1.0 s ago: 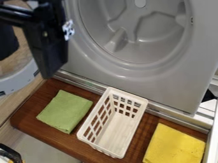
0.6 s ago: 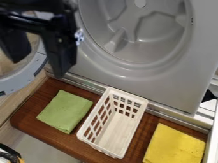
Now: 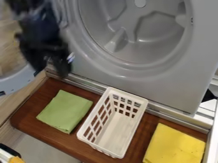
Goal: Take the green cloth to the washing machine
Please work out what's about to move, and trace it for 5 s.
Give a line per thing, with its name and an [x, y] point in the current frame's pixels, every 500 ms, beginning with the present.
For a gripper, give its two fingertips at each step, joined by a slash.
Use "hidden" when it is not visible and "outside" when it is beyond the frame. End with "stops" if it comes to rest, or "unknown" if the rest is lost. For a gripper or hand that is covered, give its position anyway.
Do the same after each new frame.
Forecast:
green cloth: [65, 111] [65, 111] [65, 111] [65, 111] [66, 112] [77, 99] [95, 77] [119, 58] [132, 48] [132, 53] [133, 55]
black robot gripper: [39, 71]/[63, 77] [37, 90]/[57, 95] [46, 105]/[66, 114] [52, 115]/[70, 124] [58, 119]/[69, 124] [70, 106]/[77, 110] [87, 82]/[94, 87] [109, 64]/[116, 68] [124, 54]/[131, 58] [121, 56]/[134, 61] [116, 48]/[139, 56]

